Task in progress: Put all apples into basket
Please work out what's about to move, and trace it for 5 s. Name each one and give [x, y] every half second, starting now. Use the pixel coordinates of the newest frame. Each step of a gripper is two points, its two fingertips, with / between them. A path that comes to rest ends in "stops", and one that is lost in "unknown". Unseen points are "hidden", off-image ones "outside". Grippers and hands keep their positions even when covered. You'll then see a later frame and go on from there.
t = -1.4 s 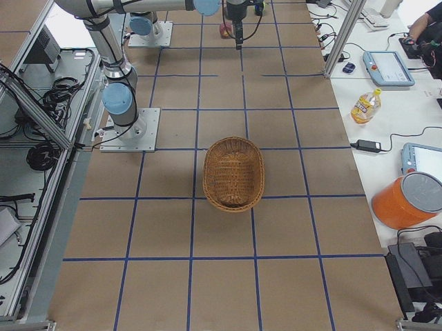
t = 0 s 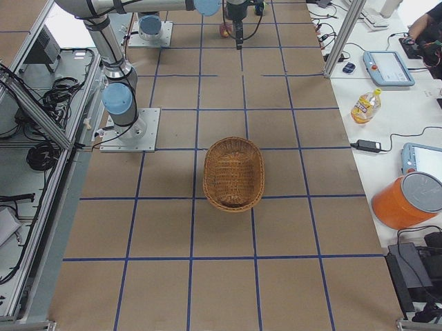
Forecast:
red-yellow apple: [226, 30] [228, 27] [229, 25] [234, 36] [241, 52] [247, 68] [249, 71] stops
robot's left gripper: [228, 9]/[230, 16] [227, 23]/[229, 29] [224, 29]/[227, 34] [239, 28]/[242, 32] [246, 54]/[250, 59] [246, 60]/[250, 67] [257, 26]/[262, 30] outside/[247, 3] outside/[238, 4] [238, 4]/[234, 9] [232, 7]/[229, 11]
robot's right gripper: [237, 35]/[239, 49] [238, 35]/[240, 49] [238, 35]/[240, 48] [238, 35]/[240, 49] [238, 35]/[240, 48] [238, 35]/[240, 48] [237, 35]/[239, 49] [245, 44]/[245, 58] [250, 48]/[249, 61] [250, 58]/[251, 69] [251, 67]/[252, 77]

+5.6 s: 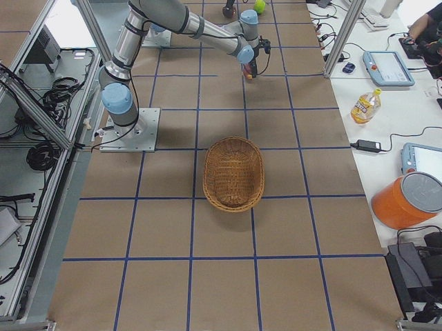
red-yellow apple: [249, 71] [258, 72] [252, 101] [244, 136] [235, 171] [230, 191] stops
dark red apple: [229, 12] [230, 10] [235, 7] [240, 16] [244, 44] [247, 61] [246, 66] stops
robot's left gripper: [230, 9]/[227, 13] [233, 8]/[230, 12] [236, 3]/[234, 7] [244, 11]/[243, 17] [246, 38]/[248, 45] [245, 63]/[249, 69] [244, 57]/[249, 64] [252, 10]/[257, 14] outside outside [258, 1]/[258, 7]
robot's right gripper: [254, 68]/[256, 76] [263, 73]/[266, 82] [258, 106]/[261, 116] [241, 146]/[244, 159] [237, 179]/[240, 194] [235, 174]/[240, 194] [241, 148]/[247, 167] [251, 109]/[254, 126] [254, 75]/[255, 90] [253, 57]/[251, 70] [248, 59]/[248, 71]

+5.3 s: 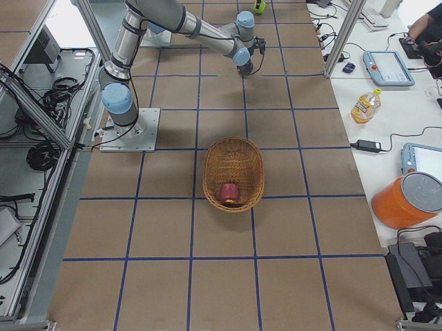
dark red apple: [246, 67] [247, 66] [249, 91] [252, 119] [241, 157] [235, 172] stops
green apple: [259, 6] [260, 5] [260, 3] [260, 2] [261, 1] [260, 13] [259, 31] [258, 49] [257, 68] stops
robot's left gripper: [258, 3]/[257, 9] [258, 3]/[258, 8] outside/[259, 5] outside/[258, 4] outside/[259, 3] [257, 10]/[260, 15] [256, 31]/[262, 36] [256, 55]/[263, 61] [251, 62]/[258, 69] [255, 48]/[260, 54] [250, 9]/[252, 12]
robot's right gripper: [247, 62]/[248, 74] [248, 65]/[250, 74] [258, 69]/[259, 80] [256, 114]/[259, 128] [243, 161]/[246, 176] [234, 160]/[238, 178] [245, 127]/[251, 143] [249, 95]/[252, 109] [248, 79]/[249, 92] [253, 72]/[254, 85] [257, 62]/[258, 74]

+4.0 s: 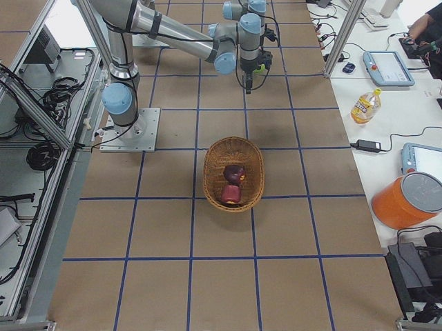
green apple: [257, 68] [255, 68] [254, 68] [253, 67] [253, 67] [254, 66] [257, 77] [251, 104] [240, 135] [232, 152] [227, 151]
robot's left gripper: [251, 62]/[258, 69] [255, 48]/[260, 54] [250, 9]/[252, 12] outside outside outside outside outside outside stops
robot's right gripper: [248, 79]/[249, 92] [253, 72]/[254, 85] [257, 62]/[258, 74] [255, 58]/[256, 70] [253, 62]/[255, 73] [254, 62]/[256, 73] [258, 68]/[261, 80] [255, 107]/[261, 120] [240, 136]/[245, 151] [232, 131]/[237, 147] [235, 88]/[237, 105]

